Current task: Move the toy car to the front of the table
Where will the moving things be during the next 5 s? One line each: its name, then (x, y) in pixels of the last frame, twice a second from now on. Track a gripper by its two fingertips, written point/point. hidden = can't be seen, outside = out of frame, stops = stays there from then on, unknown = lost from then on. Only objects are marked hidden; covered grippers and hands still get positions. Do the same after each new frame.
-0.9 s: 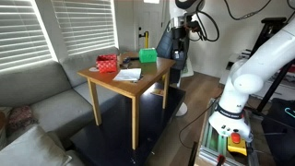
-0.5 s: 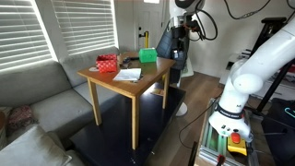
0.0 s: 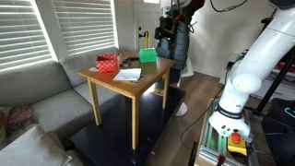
gripper: (170, 50)/(160, 48) (153, 47)/(141, 45) (143, 51)/(131, 49) (139, 54)/(129, 52) (139, 54)/(129, 52) (134, 56)/(126, 54) (131, 59)/(123, 57) (130, 61)/(123, 59) (128, 61)/(126, 61) (128, 60)/(125, 59) (130, 56)/(127, 55)

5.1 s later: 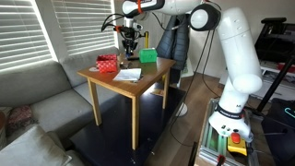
small blue toy car: (129, 55) (135, 55) (142, 56) (148, 57) (149, 58) (148, 59) (148, 60) (151, 61) (153, 62) stops
gripper: (131, 55)/(128, 54) (136, 55)/(132, 55) (142, 57)/(139, 56) (149, 58)/(147, 57) (150, 59)/(148, 58) (149, 59)/(147, 58) (149, 61)/(147, 59) (151, 62)/(150, 60) (154, 63)/(153, 61) (154, 64)/(153, 60) (155, 60)/(152, 55)

